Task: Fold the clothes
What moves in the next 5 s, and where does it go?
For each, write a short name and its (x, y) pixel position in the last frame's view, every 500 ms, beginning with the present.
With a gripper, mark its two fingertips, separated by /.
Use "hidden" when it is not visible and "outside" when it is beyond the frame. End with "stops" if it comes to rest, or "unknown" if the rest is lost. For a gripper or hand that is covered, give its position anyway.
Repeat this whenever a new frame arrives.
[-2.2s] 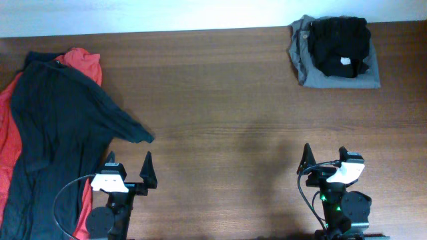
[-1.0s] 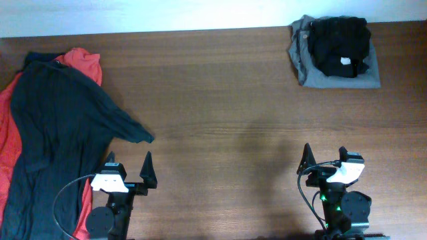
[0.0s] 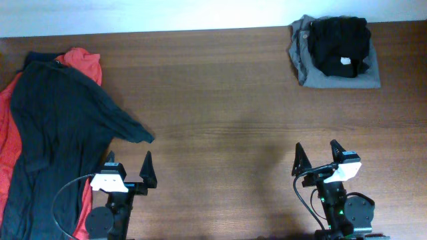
dark green t-shirt: (59, 143) (59, 143) (59, 143) (59, 143) (59, 143) (59, 143) (59, 143) (78, 134) (98, 125) (113, 115) (129, 101)
red soccer t-shirt: (45, 139) (45, 139) (45, 139) (45, 139) (45, 139) (45, 139) (45, 139) (52, 136) (61, 130) (67, 124) (69, 121)
robot's left gripper: (113, 152)/(147, 152) (102, 130)/(140, 129) (102, 82)/(138, 84) (84, 86)/(115, 81) (106, 94)/(132, 92) (124, 113)/(147, 118) (131, 124)/(142, 126) (154, 82)/(154, 82) (170, 15)/(170, 15) outside outside
robot's right gripper: (299, 143)/(332, 141) (295, 128)/(328, 125) (280, 96)/(310, 96) (272, 98)/(298, 99) (269, 103)/(296, 102) (271, 103)/(299, 102) (271, 103)/(299, 102) (271, 104)/(299, 103) (270, 110)/(297, 110) (246, 116)/(272, 111) (230, 114)/(255, 104)

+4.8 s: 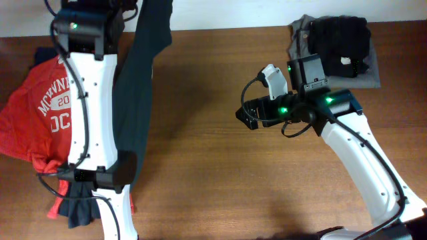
dark green t-shirt: (121, 107) (141, 92) (145, 90) (144, 91) (164, 93) (188, 97) (227, 92) (187, 135) (199, 167) (197, 203) (204, 179)
robot's right gripper: (238, 115)/(263, 107) (204, 113)/(227, 98) (147, 134)/(168, 116) (132, 142)/(147, 132) (160, 135)/(160, 135) (268, 100)/(268, 100) (361, 88)/(361, 88) (385, 127)/(385, 127) (390, 135)/(390, 135) (423, 193)/(423, 192) (414, 130)/(414, 130)

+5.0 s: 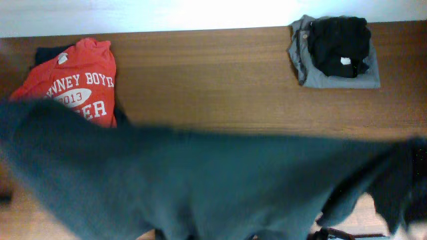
dark green t-shirt: (204, 179) (218, 149) (232, 119) (232, 121) (232, 122) stops
robot's left gripper: outside (72, 16)/(72, 16) (126, 26)/(126, 26) (157, 27)/(158, 27) (142, 41)/(170, 41) (108, 35)/(149, 35) (101, 75)/(143, 74) (134, 106)/(149, 103) (151, 120)/(159, 119) (156, 124)/(156, 124) (128, 103)/(128, 103)
robot's right gripper: (414, 130)/(414, 130) (334, 54)/(334, 54) (286, 47)/(286, 47) (278, 39)/(279, 38) (270, 44)/(295, 43) (290, 31)/(324, 32) (321, 71)/(365, 71) (304, 104)/(339, 106) stops

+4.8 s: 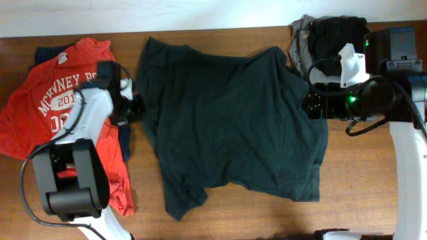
dark green t-shirt: (230, 123) (228, 123) (226, 123) (225, 123) (224, 123) (223, 123) (223, 123) (226, 121) (233, 118) (236, 116) (236, 116)
robot's left gripper: (142, 118)/(142, 118) (112, 106)/(128, 102) (92, 103)/(128, 94) (126, 151)/(163, 148) (162, 208)/(189, 209) (163, 208)/(180, 207) (163, 199)/(177, 195) (162, 190)/(162, 190) (148, 134)/(148, 134) (148, 129)/(148, 129) (150, 126)/(150, 126)
robot's right gripper: (303, 104)/(336, 106) (303, 104)/(337, 106) (338, 101)/(379, 109) (333, 164)/(373, 178) (324, 159)/(361, 173) (324, 152)/(361, 166) (324, 153)/(361, 166) (325, 153)/(360, 165) (322, 168)/(350, 184) (304, 186)/(324, 201) (305, 193)/(317, 208)

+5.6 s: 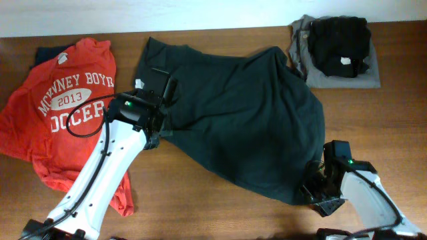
robot's left gripper: (150, 126)/(150, 126) (150, 126)/(150, 126) (148, 129)/(148, 129) (136, 134)/(136, 134) (151, 129)/(151, 129) (152, 110)/(152, 110) (156, 110)/(156, 110) (153, 114)/(153, 114) (146, 120)/(146, 120) (145, 136)/(163, 135) (127, 131)/(160, 129)
robot's right gripper: (303, 195)/(315, 209) (305, 197)/(305, 197) (348, 153)/(348, 153) (382, 165)/(382, 165) (381, 153)/(381, 153) (350, 125)/(350, 125) (329, 122)/(329, 123) (331, 128)/(332, 128) (337, 138)/(337, 138) (333, 137)/(343, 142) (353, 113)/(366, 121)

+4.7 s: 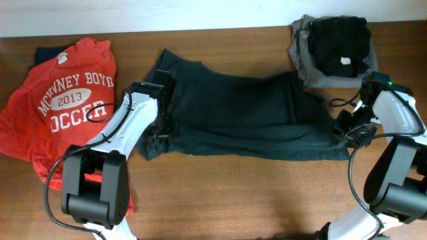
robot's left gripper: (138, 137)/(169, 136) (122, 114)/(157, 113) (155, 52)/(181, 54) (165, 56)/(184, 59) (169, 67)/(180, 69) (169, 71)/(169, 71) (158, 69)/(158, 69) (155, 80)/(155, 80) (140, 81)/(140, 81) (132, 85)/(132, 85) (131, 85)/(131, 85)
robot's right gripper: (334, 138)/(345, 145) (348, 102)/(365, 110) (306, 86)/(325, 89) (306, 87)/(325, 91) (306, 85)/(325, 89) (306, 82)/(325, 86) (296, 73)/(315, 76) (284, 69)/(300, 72) (288, 71)/(304, 74) (289, 85)/(300, 87) (297, 105)/(297, 105)

